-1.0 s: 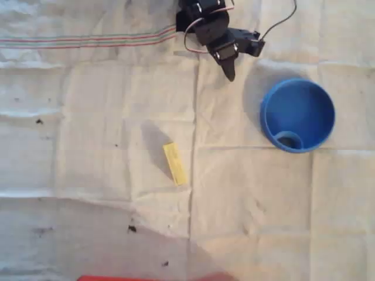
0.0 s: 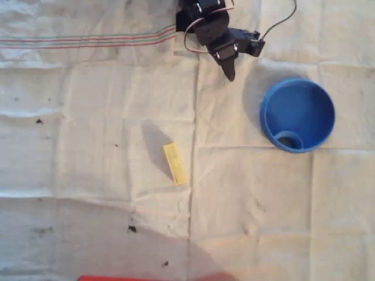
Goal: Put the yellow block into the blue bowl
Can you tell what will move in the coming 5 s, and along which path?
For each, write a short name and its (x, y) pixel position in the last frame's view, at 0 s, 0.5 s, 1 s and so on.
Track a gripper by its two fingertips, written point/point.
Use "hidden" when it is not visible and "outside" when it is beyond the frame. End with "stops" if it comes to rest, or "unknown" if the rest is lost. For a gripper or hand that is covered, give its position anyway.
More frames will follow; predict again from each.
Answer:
gripper: (230, 81)/(230, 81) (230, 81)/(230, 81) (237, 85)/(237, 85) (227, 133)/(227, 133) (203, 134)/(203, 134) (172, 154)/(173, 154) (167, 159)/(192, 156) (158, 166)/(183, 165) (165, 166)/(190, 163) (166, 164)/(190, 161) (161, 170)/(183, 168)

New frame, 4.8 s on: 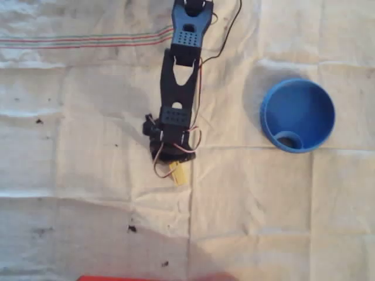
yellow block: (175, 164) (166, 166) (195, 161) (233, 150) (292, 121) (299, 108) (295, 108) stops
gripper: (167, 163)/(190, 161) (160, 170)/(166, 170) (174, 173)/(179, 174) (231, 154)/(237, 154) (295, 119)/(301, 118) (295, 110)/(301, 109) (290, 109)/(296, 109) (298, 115)/(329, 112) (286, 129)/(287, 129) (290, 114)/(290, 114) (281, 89)/(281, 89)

